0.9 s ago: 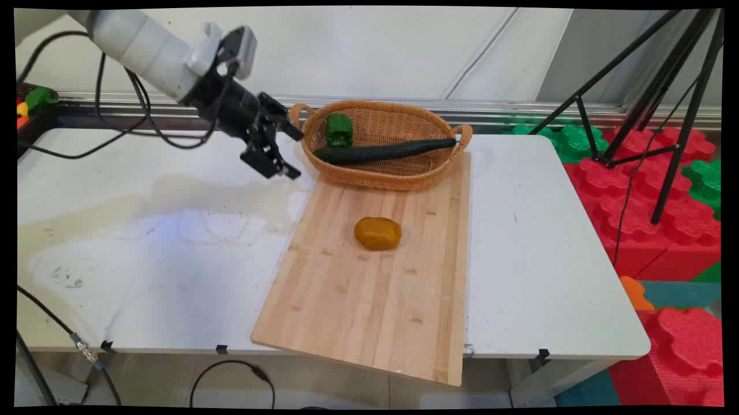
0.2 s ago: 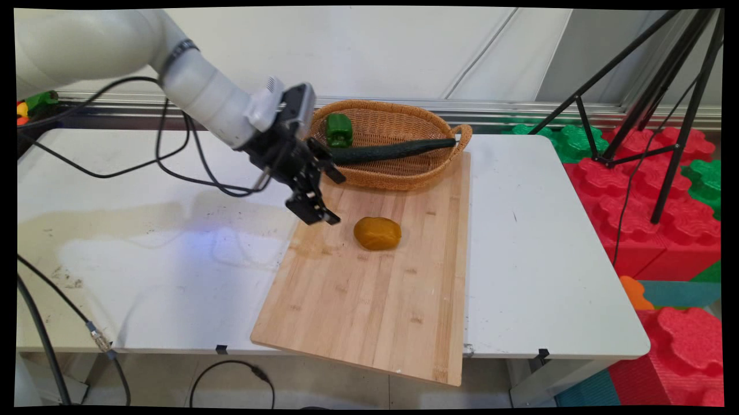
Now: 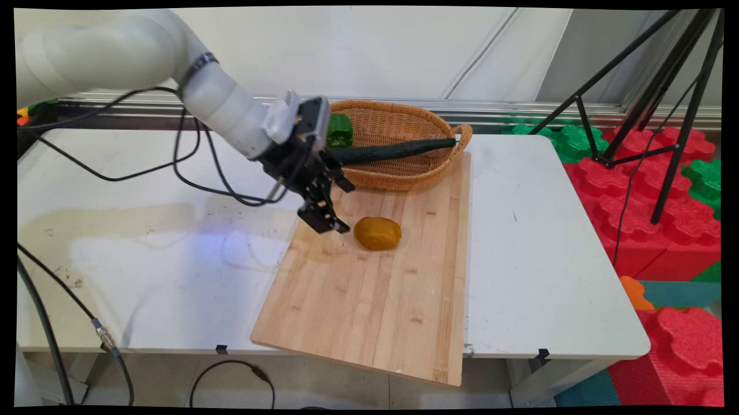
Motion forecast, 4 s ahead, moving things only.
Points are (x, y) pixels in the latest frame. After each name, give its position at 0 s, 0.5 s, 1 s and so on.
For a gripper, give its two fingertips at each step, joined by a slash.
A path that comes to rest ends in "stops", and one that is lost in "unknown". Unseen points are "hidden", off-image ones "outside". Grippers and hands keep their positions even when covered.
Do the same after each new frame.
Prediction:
yellow-brown potato: (378, 233) (378, 233) (378, 233) (381, 229) (378, 221) (365, 187) (355, 129) (358, 93) (369, 97)
black robot gripper: (346, 229)/(351, 189) (363, 244)/(368, 205) (374, 251)/(378, 214) (381, 245)/(382, 214) (378, 235)/(379, 208) (365, 202)/(364, 175) (355, 145)/(351, 118) (360, 107)/(353, 84) (371, 109)/(364, 88)

